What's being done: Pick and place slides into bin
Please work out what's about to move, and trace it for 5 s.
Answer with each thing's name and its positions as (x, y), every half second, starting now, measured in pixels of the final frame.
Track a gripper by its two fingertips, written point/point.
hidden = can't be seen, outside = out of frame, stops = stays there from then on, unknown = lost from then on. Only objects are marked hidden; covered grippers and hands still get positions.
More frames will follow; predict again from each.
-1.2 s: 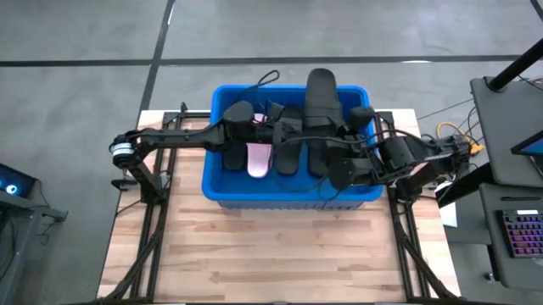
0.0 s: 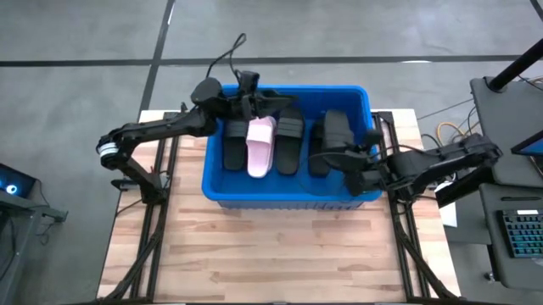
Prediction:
black slide sandal: (338, 141) (327, 140) stops
robot's left gripper: (295, 98)/(286, 101) (292, 97)/(283, 101) (292, 97)/(283, 102) (293, 100)/(285, 103) (294, 101)/(286, 104) (293, 100)/(286, 106) (281, 86)/(273, 103) (281, 83)/(279, 101) (281, 86)/(282, 106) (275, 116)/(275, 117) (238, 158)/(238, 158)
robot's right gripper: (344, 142)/(344, 142) (334, 139)/(334, 139) (329, 140)/(329, 140) (326, 139)/(327, 137) (321, 156)/(325, 146) (321, 148)/(326, 136) (356, 145)/(356, 144) (350, 164)/(350, 164) (354, 162)/(354, 162) stops

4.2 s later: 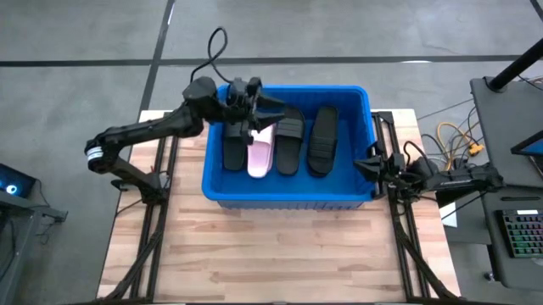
robot's left gripper: (284, 102)/(282, 114) (259, 129)/(259, 129) (220, 158)/(220, 158) (216, 157)/(216, 157) (206, 159)/(206, 159) (206, 167)/(206, 167) stops

